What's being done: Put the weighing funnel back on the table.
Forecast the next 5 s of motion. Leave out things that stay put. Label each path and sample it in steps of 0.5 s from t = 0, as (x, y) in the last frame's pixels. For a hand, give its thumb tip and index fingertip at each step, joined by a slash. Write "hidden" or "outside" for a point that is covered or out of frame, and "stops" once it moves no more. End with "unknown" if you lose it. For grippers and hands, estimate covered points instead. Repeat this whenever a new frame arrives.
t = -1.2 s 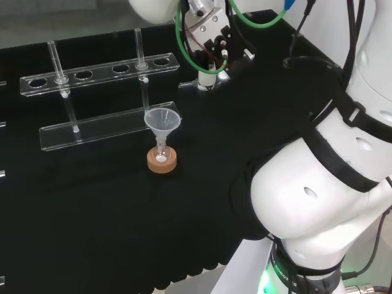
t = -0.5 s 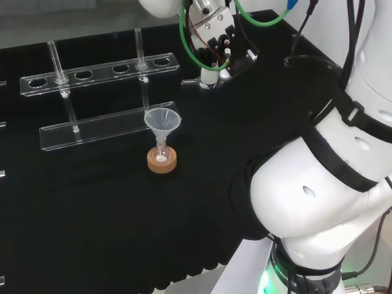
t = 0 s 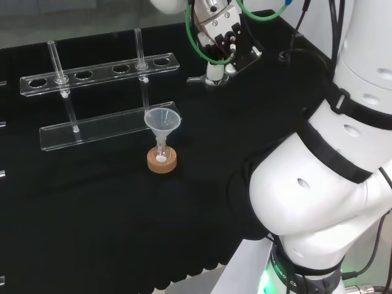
clear glass weighing funnel: (209, 80) (222, 75) (225, 79) (223, 82) (219, 87) (215, 92) (213, 95) (210, 99) (209, 101) stops
robot hand: (213, 84)/(228, 72) (225, 79)/(241, 66) (228, 83)/(244, 70) (227, 85)/(243, 73) (223, 90)/(237, 76) (218, 94)/(232, 80) (216, 97)/(229, 82) (213, 102)/(225, 86) (211, 103)/(223, 88) stops

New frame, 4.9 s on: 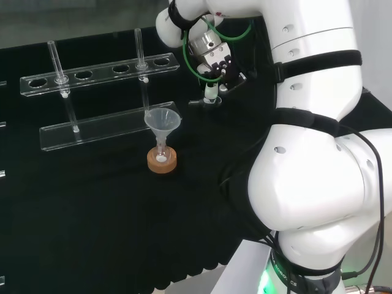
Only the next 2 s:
robot hand: (209, 103)/(222, 89) (206, 103)/(224, 89) (205, 103)/(227, 87) (206, 97)/(232, 82) (208, 90)/(236, 76)

